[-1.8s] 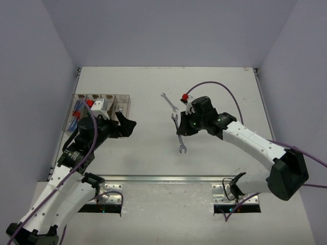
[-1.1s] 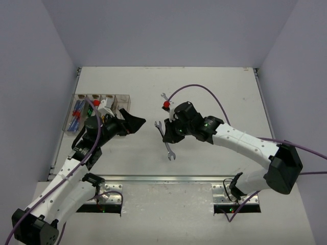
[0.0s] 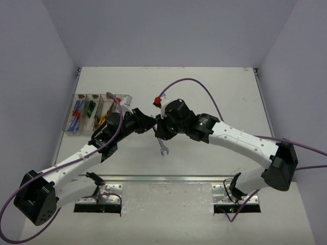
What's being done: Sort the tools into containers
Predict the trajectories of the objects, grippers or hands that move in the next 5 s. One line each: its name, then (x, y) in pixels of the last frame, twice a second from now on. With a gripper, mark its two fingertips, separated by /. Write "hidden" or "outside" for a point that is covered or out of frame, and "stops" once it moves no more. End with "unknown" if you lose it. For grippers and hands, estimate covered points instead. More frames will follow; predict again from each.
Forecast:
large silver wrench: (158, 135) (142, 101) (122, 103) (121, 118) stops
small silver wrench: (170, 103) (170, 103) (170, 103) (170, 103) (170, 103) (170, 103) (170, 103) (180, 119) (186, 130) (188, 133) (188, 133)
robot's left gripper: (156, 120)/(158, 120) (144, 96)/(145, 96) (117, 95)/(117, 95) (110, 95)/(128, 95) (102, 117)/(121, 115) (105, 119)/(123, 118) stops
robot's right gripper: (156, 135)/(157, 134) (170, 128)/(186, 122) (191, 132)/(208, 127) (185, 136)/(201, 131) (166, 106)/(174, 102) (169, 102)/(172, 101) (167, 101)/(169, 100) (177, 115)/(178, 115) (185, 131)/(189, 130) (186, 134)/(189, 133) (186, 134)/(188, 133)

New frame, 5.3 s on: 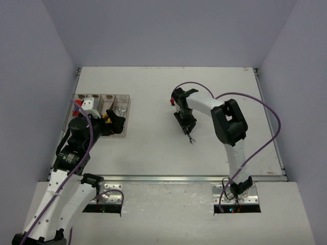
small silver wrench: (188, 133) (188, 133) (188, 133) (188, 133) (188, 133) (188, 135) (184, 137) (176, 138) (172, 137) (162, 118) hidden
robot's left gripper: (107, 118)/(125, 118) (107, 118)/(125, 119) (107, 118)/(125, 119) (107, 118)/(125, 119) (107, 118)/(125, 119) (108, 118)/(125, 119) (136, 124)/(148, 123) (159, 128)/(169, 126) (168, 126)/(170, 126) (168, 115)/(168, 115) (115, 83)/(116, 83)
robot's right gripper: (185, 133)/(189, 132) (184, 130)/(187, 129) (184, 130)/(186, 129) (184, 130)/(187, 129) (184, 130)/(187, 129) (186, 131)/(186, 131) (183, 133)/(183, 133) (175, 134)/(175, 134) (170, 134)/(170, 134) (166, 135)/(180, 127) (193, 131)/(210, 127)

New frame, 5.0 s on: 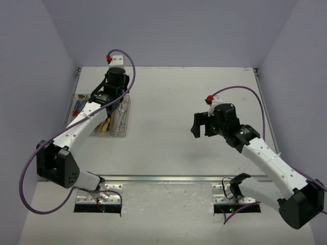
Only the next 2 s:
robot's left gripper: (119, 84)/(119, 84) (118, 103)/(118, 103) (117, 101)/(126, 103) (89, 93)/(110, 90) (92, 120)/(112, 118)
robot's right gripper: (192, 129)/(209, 126) (197, 133)/(213, 130) (195, 133)/(211, 130) (200, 130)/(217, 128) (214, 128)/(233, 128)

